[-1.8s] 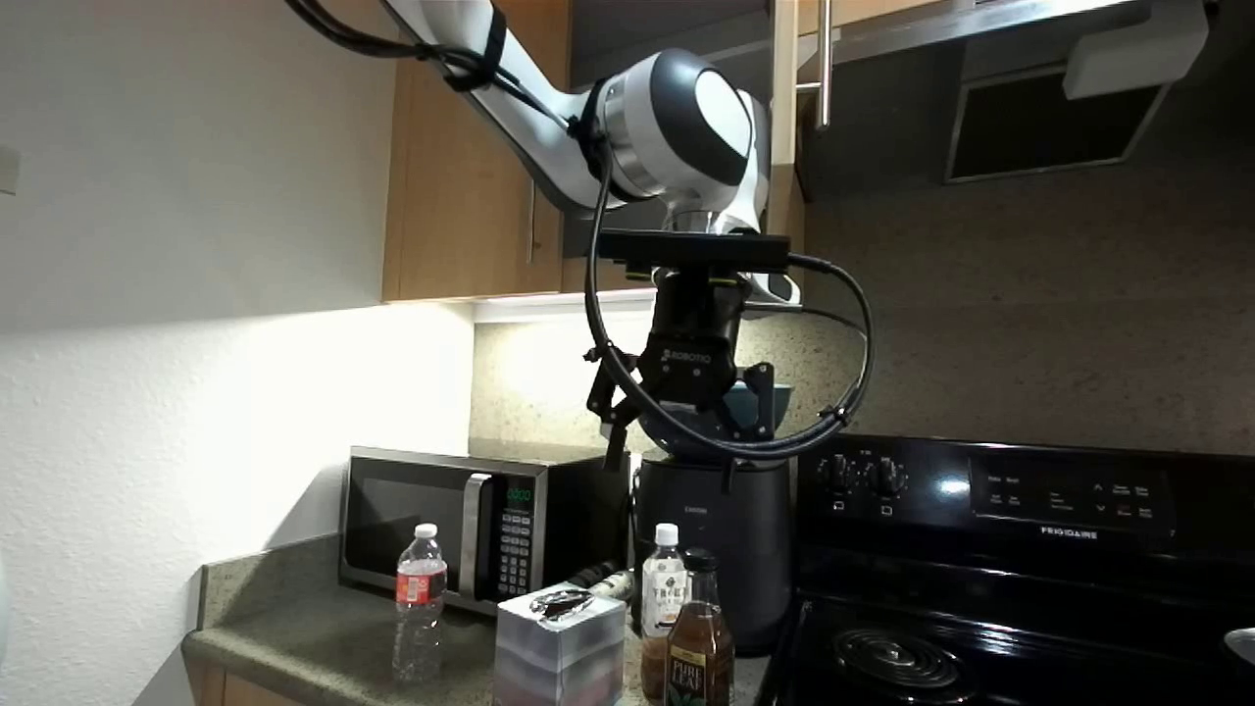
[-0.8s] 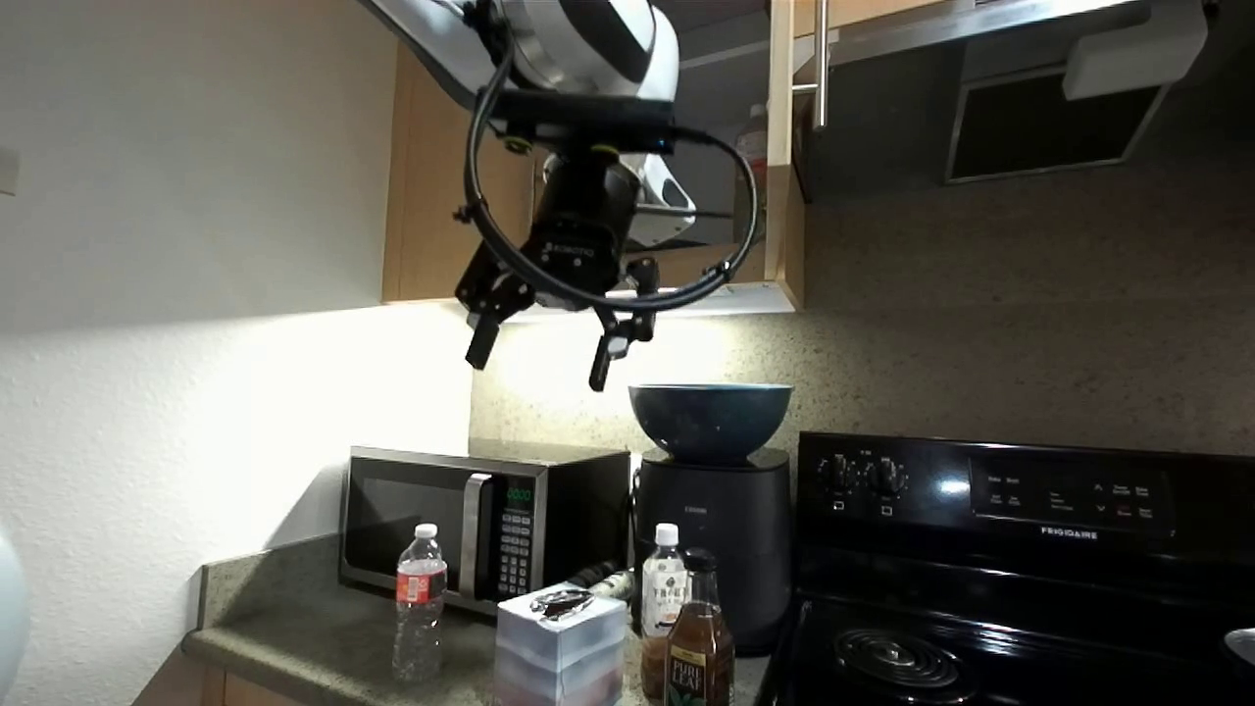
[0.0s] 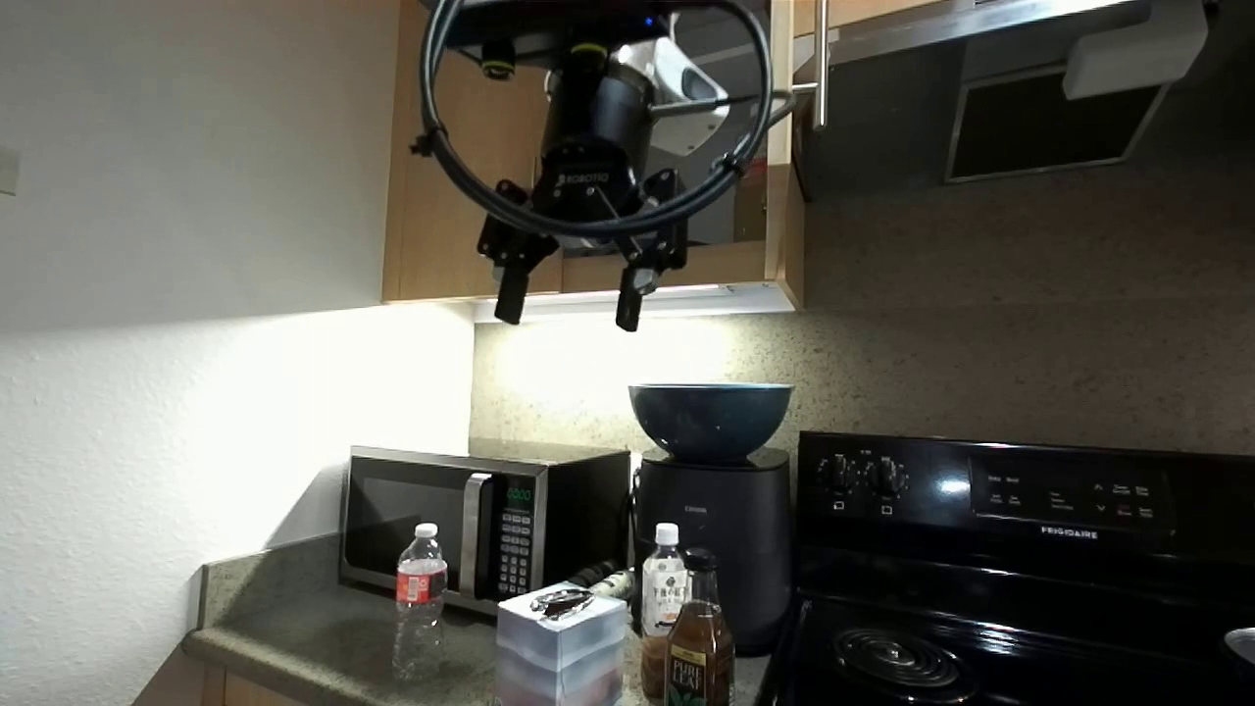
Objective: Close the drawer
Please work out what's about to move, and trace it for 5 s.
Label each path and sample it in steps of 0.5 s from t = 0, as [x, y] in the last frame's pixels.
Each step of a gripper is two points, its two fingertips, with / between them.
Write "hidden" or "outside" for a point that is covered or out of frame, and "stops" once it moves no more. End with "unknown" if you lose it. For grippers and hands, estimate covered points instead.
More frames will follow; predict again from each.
wooden cabinet door: [782, 94] [782, 94] [782, 94] [782, 94] [782, 94] [780, 94] [773, 95] [766, 96] [733, 102] [685, 113] [669, 119]
gripper: [623, 328]/[514, 323] [751, 265]/[635, 281] [787, 254]/[670, 275] [882, 201]/[757, 232] [966, 143]/[831, 182] [958, 148]/[829, 177] [981, 136]/[855, 163] [937, 160]/[826, 174] [855, 178]/[758, 176] [706, 196]/[627, 180] [720, 188]/[639, 172]

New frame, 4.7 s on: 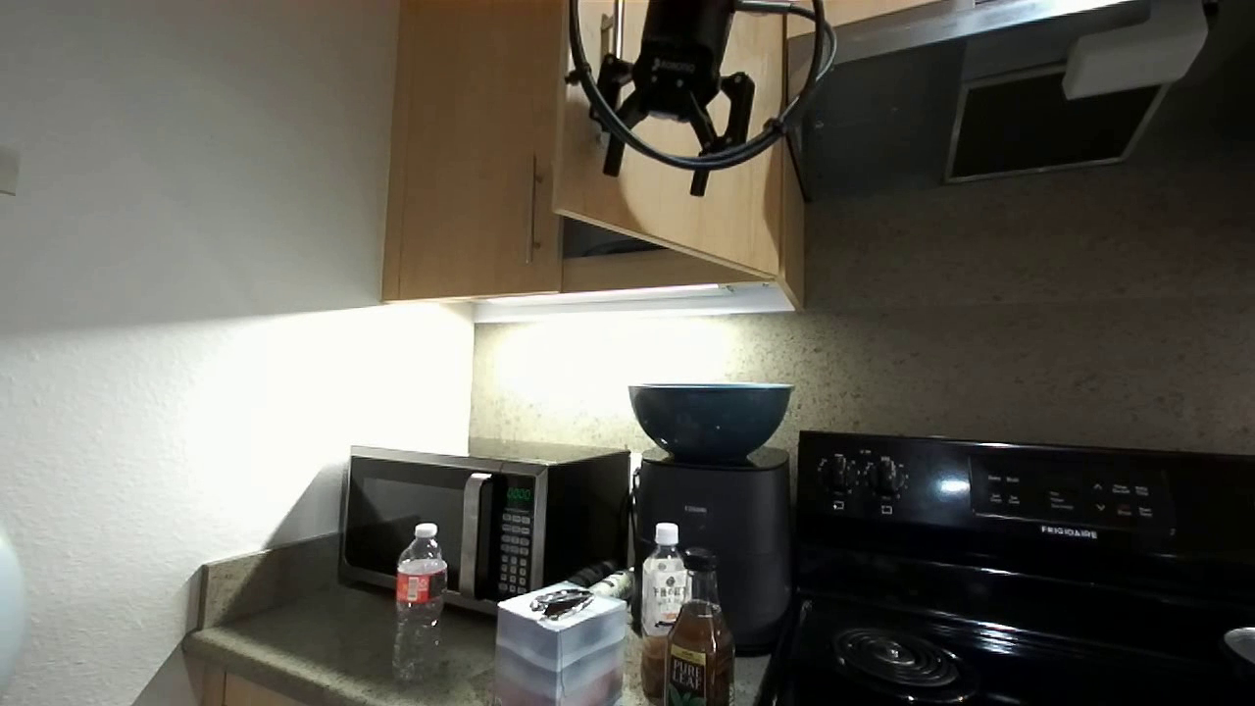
gripper: [694, 195]/[616, 178] [764, 178]/[676, 171] [760, 163]/[680, 149] [718, 154]/[649, 129] [683, 168]/[620, 134] [631, 196]/[573, 159] [622, 225]/[567, 191] [714, 186]/[654, 164] [731, 181]/[673, 165] [729, 182]/[671, 165] [702, 185]/[648, 165]

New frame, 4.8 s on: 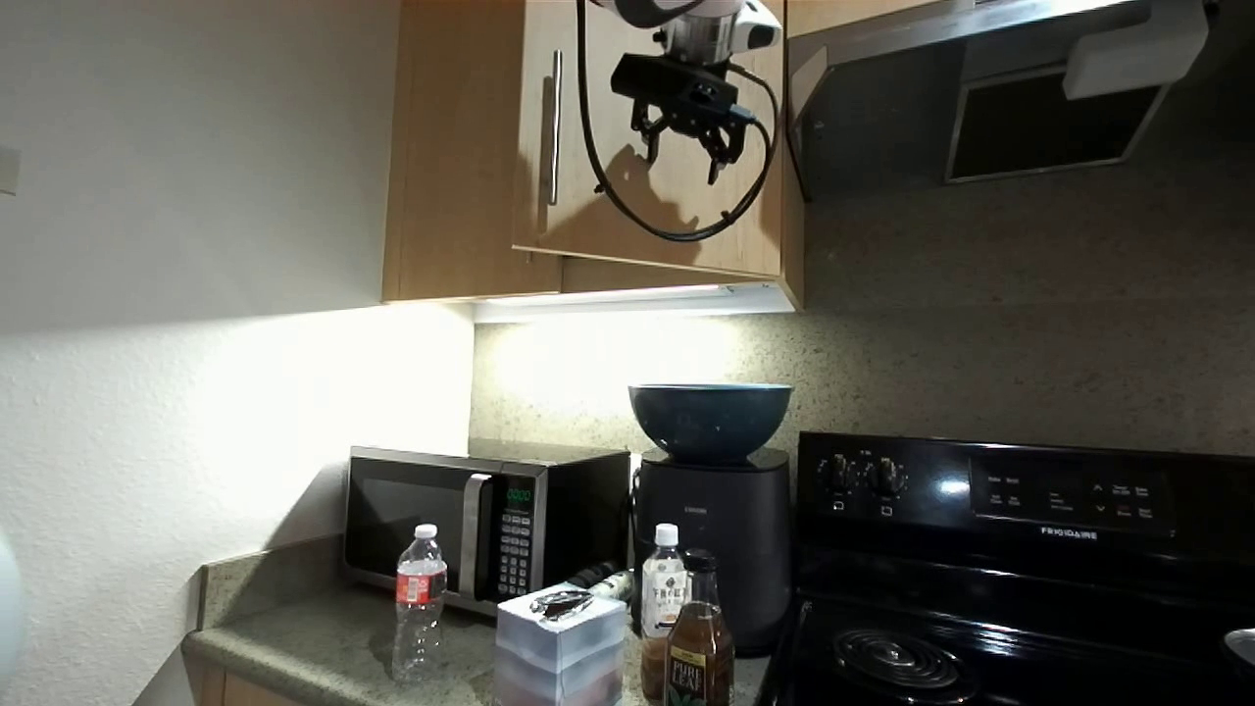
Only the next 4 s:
wooden cabinet door: [651, 129] [653, 133] [658, 135] [664, 137] [669, 139] stops
gripper: [710, 181]/[654, 161] [693, 195]/[640, 176] [662, 243]/[611, 229] [669, 256]/[618, 244] [682, 264]/[632, 257] [686, 269]/[636, 265] [688, 268]/[640, 267] [686, 269]/[639, 268] [674, 256]/[622, 248]

